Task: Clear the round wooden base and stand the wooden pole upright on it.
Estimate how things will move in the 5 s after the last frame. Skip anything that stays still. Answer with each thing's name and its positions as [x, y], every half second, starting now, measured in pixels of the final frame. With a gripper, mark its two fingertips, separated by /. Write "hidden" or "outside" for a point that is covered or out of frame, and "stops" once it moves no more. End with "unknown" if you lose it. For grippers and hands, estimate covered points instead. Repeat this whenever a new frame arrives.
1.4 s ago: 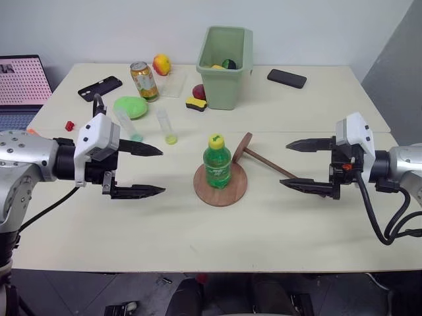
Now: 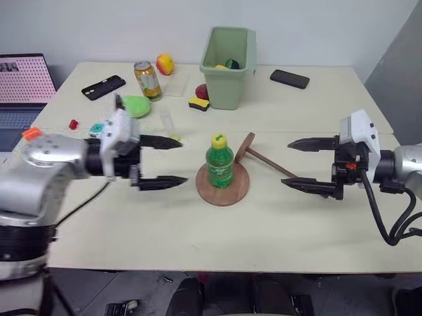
green soda bottle with yellow cap: [220, 163] [222, 163] [223, 163] [211, 160] [153, 144] [106, 145] [96, 140] [97, 141] [102, 140] [95, 143] [87, 146]
left gripper: [183, 145]/[189, 179] [209, 149]/[219, 176] [223, 152]/[235, 176] [213, 150]/[227, 171] [153, 136]/[175, 148] [102, 139]/[126, 143] [91, 135]/[117, 137] [83, 145]/[114, 148] [101, 138]/[128, 157] [161, 145]/[164, 185] [183, 150]/[179, 189]
right gripper: [287, 146]/[280, 180] [284, 143]/[277, 179] [282, 143]/[275, 179] [282, 142]/[274, 179] [277, 143]/[269, 179] [275, 142]/[267, 178] [274, 141]/[266, 176] [274, 141]/[266, 177] [276, 141]/[269, 176] [277, 150]/[271, 179] [273, 162]/[268, 174]

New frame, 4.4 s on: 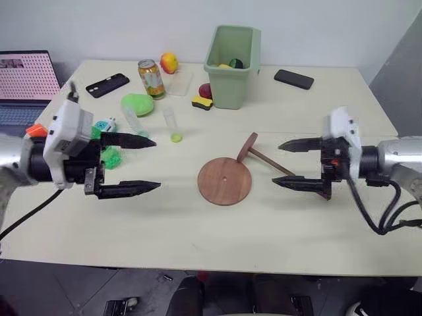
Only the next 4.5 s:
green soda bottle with yellow cap: [97, 142] [89, 145] [85, 147] [84, 147] [82, 148] [80, 150] [79, 150] [79, 150] [83, 149] [84, 148]
wooden pole with disc top: [275, 164] [270, 163] [269, 163] [265, 158] [245, 137] [222, 112] [211, 110] [210, 118] [214, 124] [212, 124]
left gripper: [156, 144]/[161, 184] [179, 149]/[176, 188] [185, 157]/[181, 195] [185, 156]/[181, 195] [179, 156]/[176, 193] [172, 156]/[169, 192] [170, 158]/[168, 194] [171, 161]/[169, 196] [172, 164]/[169, 199] [172, 165]/[169, 200]
right gripper: [278, 147]/[272, 180] [274, 160]/[268, 175] [273, 164]/[269, 171] [272, 161]/[267, 169] [246, 148]/[242, 155] [214, 132]/[210, 138] [202, 131]/[198, 137] [202, 138]/[198, 144] [205, 142]/[201, 148] [209, 151]/[203, 162]

